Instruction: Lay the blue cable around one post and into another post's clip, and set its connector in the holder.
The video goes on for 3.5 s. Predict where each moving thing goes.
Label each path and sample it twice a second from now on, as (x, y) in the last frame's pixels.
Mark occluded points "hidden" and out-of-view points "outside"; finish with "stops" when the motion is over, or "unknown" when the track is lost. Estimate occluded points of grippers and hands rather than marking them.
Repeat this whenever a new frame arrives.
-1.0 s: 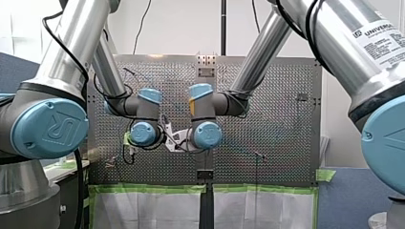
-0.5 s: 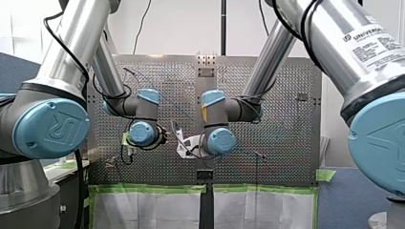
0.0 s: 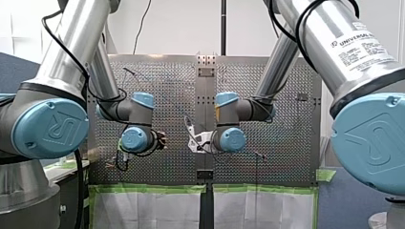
robot's left gripper: (162, 142) (168, 136) stops

